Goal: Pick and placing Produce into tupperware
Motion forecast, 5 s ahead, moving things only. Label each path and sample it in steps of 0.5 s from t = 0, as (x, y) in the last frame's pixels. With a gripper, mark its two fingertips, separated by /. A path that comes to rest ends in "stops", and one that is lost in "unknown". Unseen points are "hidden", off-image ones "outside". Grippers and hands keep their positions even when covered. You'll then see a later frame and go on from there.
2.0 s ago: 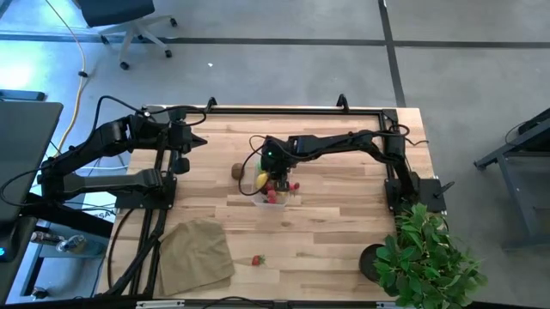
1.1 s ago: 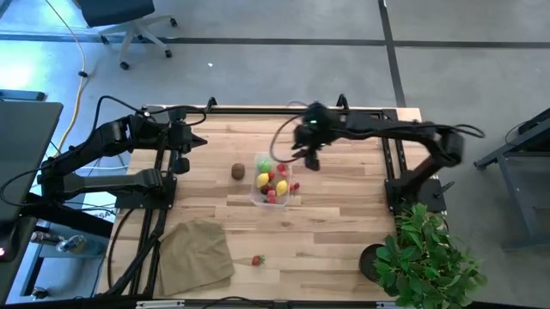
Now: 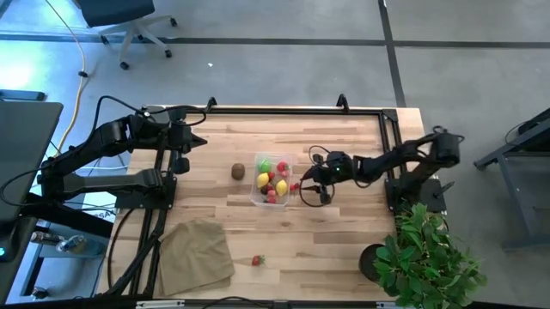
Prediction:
dark red berry: (297, 185) (297, 185) (297, 185) (297, 185) (297, 185) (297, 185) (300, 183) (298, 160) (282, 167) (275, 175) (274, 180)
robot's right gripper: (301, 188)/(300, 180) (298, 192)/(297, 182) (295, 193)/(294, 182) (295, 190)/(295, 183) (295, 188)/(295, 184) (296, 189)/(296, 186) (299, 190)/(299, 186) (296, 167)/(297, 162) (279, 162)/(280, 158) (275, 175)/(275, 171) (277, 179)/(277, 175)

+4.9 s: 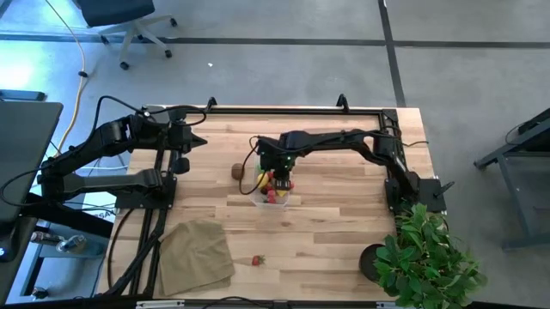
robot's right gripper: (277, 178)/(277, 174) (276, 179)/(276, 173) (276, 175)/(276, 168) (293, 156)/(293, 148) (307, 174)/(307, 166) (307, 184)/(307, 176) (297, 189)/(296, 181) (291, 188)/(291, 180) stops

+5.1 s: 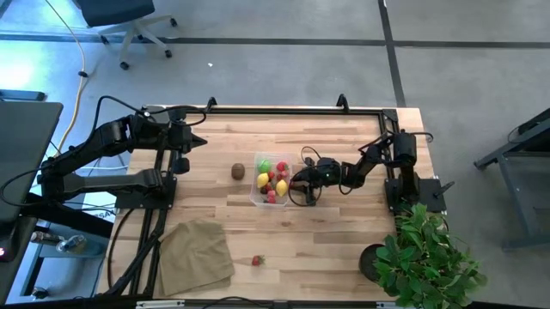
red raspberry: (291, 185) (293, 181) (295, 176) (288, 166) (279, 169) (274, 172) hidden hidden hidden hidden (276, 179)
robot's right gripper: (289, 189)/(289, 183) (289, 194)/(289, 188) (296, 191)/(296, 185) (286, 170)/(286, 164) (280, 167)/(280, 161) (276, 176)/(276, 170) (277, 181)/(277, 176) (277, 181)/(277, 176) (276, 182)/(276, 173) (270, 169)/(270, 160) (275, 175)/(274, 169)

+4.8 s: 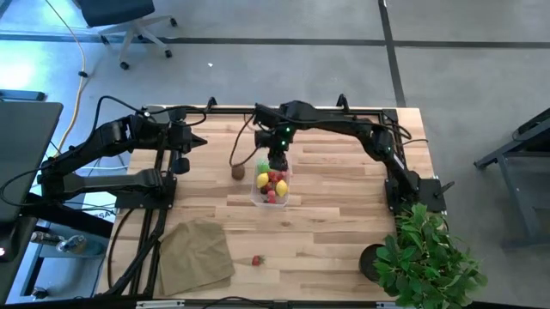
dark red berry: (270, 186) (272, 186) (276, 185) (277, 186) (281, 189) stops
red raspberry: (276, 179) (277, 179) (282, 179) (282, 179) hidden hidden hidden (289, 183) stops
clear plastic tupperware: (272, 180) (273, 180) (278, 180) (279, 181) (284, 183) stops
yellow lemon: (281, 187) (282, 187) (287, 189) (288, 190) (292, 193) stops
robot's right gripper: (270, 164)/(270, 158) (283, 182)/(283, 178) (292, 181)/(292, 177) (293, 191)/(292, 187) (295, 199)/(293, 195) (277, 181)/(276, 176) (272, 161)/(271, 156) (297, 140)/(297, 138) (330, 155)/(330, 154) stops

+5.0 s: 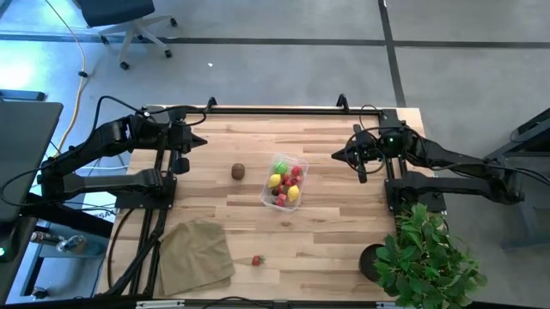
robot's left gripper: (206, 142)/(206, 142) (206, 142)/(206, 142) (210, 143)/(210, 143) (218, 137)/(218, 137) (233, 159)/(233, 159) (242, 162)/(242, 162) (238, 157)/(238, 157) (238, 160)/(238, 160) (237, 167)/(238, 167) (233, 165)/(243, 168) (231, 167)/(245, 171)

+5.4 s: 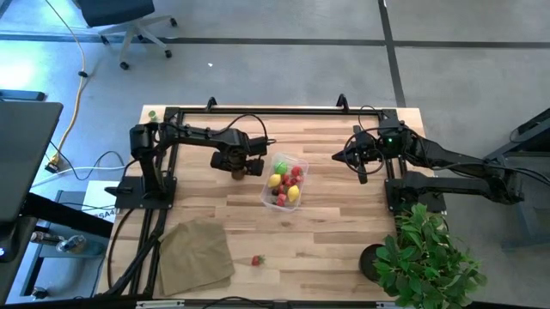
brown kiwi: (238, 172) (239, 173) (239, 173) (238, 173) (238, 173) (242, 163) (253, 154) (268, 163) (278, 175) stops
robot's left gripper: (232, 170)/(246, 173) (234, 171)/(247, 174) (233, 171)/(247, 174) (234, 171)/(245, 174) (233, 171)/(244, 173) (235, 163)/(246, 166) (254, 142)/(265, 147) (271, 162)/(279, 172) (278, 172)/(284, 183) stops

